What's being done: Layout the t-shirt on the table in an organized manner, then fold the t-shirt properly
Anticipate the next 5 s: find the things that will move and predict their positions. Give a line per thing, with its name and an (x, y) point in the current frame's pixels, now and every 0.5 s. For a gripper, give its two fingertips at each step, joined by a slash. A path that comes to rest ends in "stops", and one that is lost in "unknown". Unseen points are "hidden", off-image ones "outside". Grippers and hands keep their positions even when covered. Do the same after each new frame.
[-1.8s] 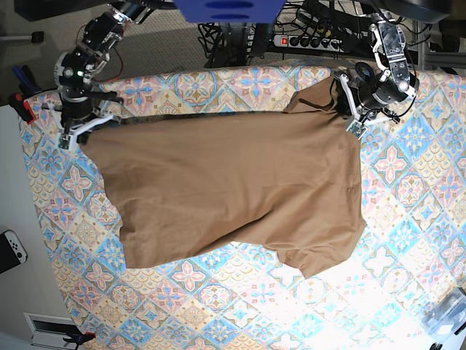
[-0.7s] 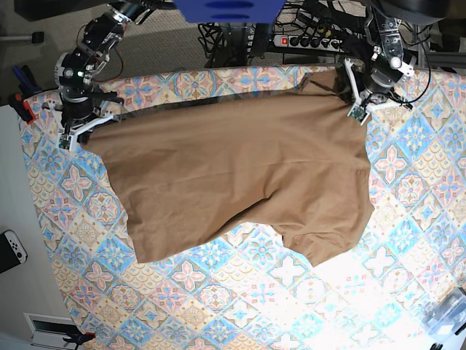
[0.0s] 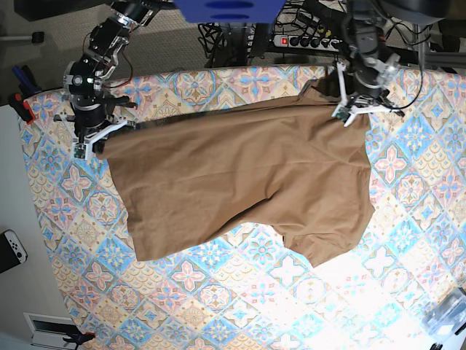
robot's left gripper: (359, 112)/(357, 110) (353, 98)/(351, 96) (371, 116)/(365, 114) (390, 124)/(361, 112) (392, 120)/(364, 115) (393, 104)/(365, 100) (387, 108)/(358, 104) (370, 116)/(340, 111) (375, 83)/(347, 80) (370, 86)/(342, 84) (353, 88)/(337, 86)
robot's right gripper: (97, 140)/(96, 140) (96, 129)/(95, 129) (102, 120)/(101, 120) (103, 119)/(102, 119) (103, 119)/(102, 119) (105, 121)/(104, 120) (108, 122)/(107, 122) (116, 127)/(115, 127) stops

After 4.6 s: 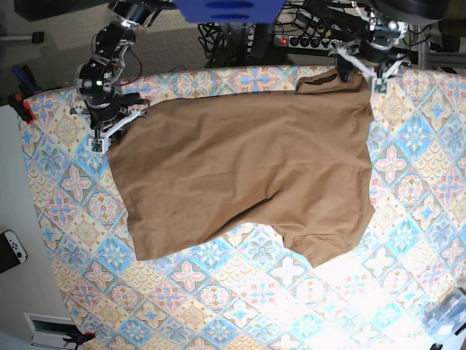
brown t-shirt: (245, 166) (245, 166) (261, 153) (263, 156) (264, 160) (263, 163) (263, 166) (268, 168) (273, 172) (277, 175) (278, 176)
robot's left gripper: (369, 89)/(341, 86) (346, 87)/(343, 87) (353, 69)/(351, 68) (361, 76)/(359, 76) (386, 93)/(385, 92) (394, 117)/(393, 116) (393, 124)/(392, 124) (392, 124)/(391, 123) (400, 121)/(399, 121) (391, 126)/(389, 126) (380, 130)/(379, 130)
robot's right gripper: (115, 126)/(114, 126) (115, 126)/(114, 126) (115, 126)/(114, 126) (115, 126)/(114, 126) (115, 126)/(114, 126) (107, 136)/(106, 135) (147, 100)/(146, 100) (144, 117)/(143, 117) (141, 143)/(140, 143) (145, 149)/(144, 148) (148, 142)/(147, 141)

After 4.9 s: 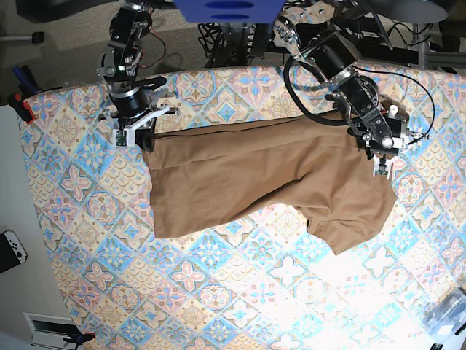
brown t-shirt: (278, 176) (278, 176) (278, 176) (278, 176) (278, 175) (279, 174) (280, 174) (269, 176) (256, 178) (242, 178) (235, 174)
robot's left gripper: (381, 133)/(380, 132) (395, 123)/(394, 123) (411, 127)/(382, 126) (420, 137)/(389, 138) (429, 136)/(398, 137) (429, 129)/(398, 129) (436, 132)/(405, 134) (410, 119)/(383, 122) (383, 125)/(354, 126) (395, 132)/(364, 132) (418, 126)/(388, 131)
robot's right gripper: (148, 141)/(147, 141) (150, 145)/(148, 145) (148, 159)/(128, 159) (141, 154)/(122, 153) (159, 135)/(143, 135) (163, 130)/(148, 130) (165, 140)/(149, 140) (160, 135)/(151, 135) (125, 152)/(123, 152) (103, 137)/(102, 137) (104, 138)/(103, 137)

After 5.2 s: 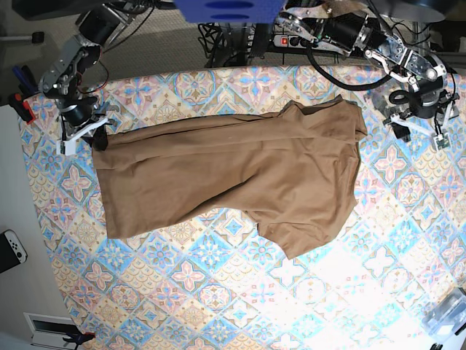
robot's left gripper: (432, 133)/(404, 143) (424, 142)/(395, 149) (419, 147)/(389, 153) (402, 183)/(370, 181) (408, 182)/(376, 181) (408, 184)/(376, 182) (408, 183)/(376, 181) (408, 183)/(376, 181) (408, 185)/(375, 183) (407, 186)/(375, 184) (366, 255)/(336, 246)
robot's right gripper: (104, 136)/(102, 136) (105, 136)/(98, 135) (87, 146)/(71, 144) (92, 198)/(76, 198) (116, 211)/(102, 210) (118, 217)/(105, 215) (144, 209)/(130, 211) (133, 207)/(133, 207) (122, 206)/(122, 206) (113, 195)/(112, 196) (121, 192)/(120, 192)

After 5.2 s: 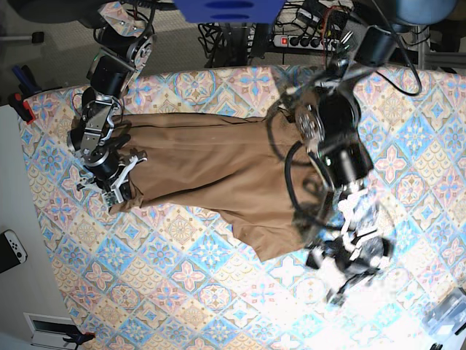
brown t-shirt: (233, 172) (233, 172) (233, 172) (232, 171) (237, 172) (242, 171) (242, 166) stops
robot's left gripper: (339, 274)/(312, 264) (304, 257)/(280, 248) (310, 239)/(287, 230) (298, 232)/(297, 231) (318, 234)/(317, 233) (328, 237)/(326, 236) (337, 224)/(336, 224) (343, 221)/(329, 216) (348, 270)/(317, 259) (338, 251)/(312, 239) (321, 234)/(313, 230)
robot's right gripper: (120, 189)/(119, 190) (120, 187)/(119, 188) (117, 183)/(116, 183) (119, 183)/(119, 183) (116, 194)/(115, 194) (122, 193)/(121, 193) (117, 183)/(116, 183) (120, 166)/(120, 166) (124, 164)/(123, 164) stops

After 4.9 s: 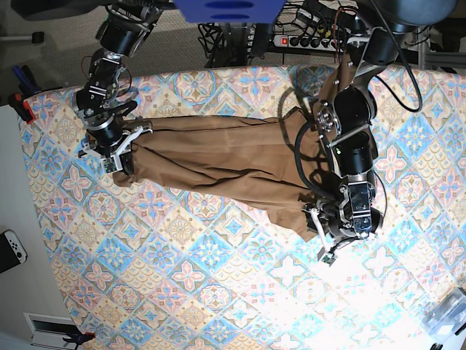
brown t-shirt: (243, 164) (246, 169) (240, 159) (231, 156) (229, 153) (229, 148) (227, 146) (226, 145) stops
robot's left gripper: (327, 232)/(312, 225) (325, 250)/(324, 250) (339, 225)/(338, 224) (339, 208)/(338, 208) (342, 192)/(341, 191) (343, 174)/(341, 174) (343, 164)/(341, 163) (344, 158)/(330, 152) (357, 172)/(331, 163) (359, 171)/(333, 163) (353, 178)/(327, 170)
robot's right gripper: (124, 163)/(123, 164) (123, 163)/(123, 163) (123, 164)/(123, 164) (114, 175)/(113, 176) (113, 181)/(112, 181) (102, 174)/(102, 174) (108, 158)/(107, 158) (113, 157)/(107, 157) (104, 171)/(83, 173) (82, 184)/(60, 182) (97, 162)/(79, 157)

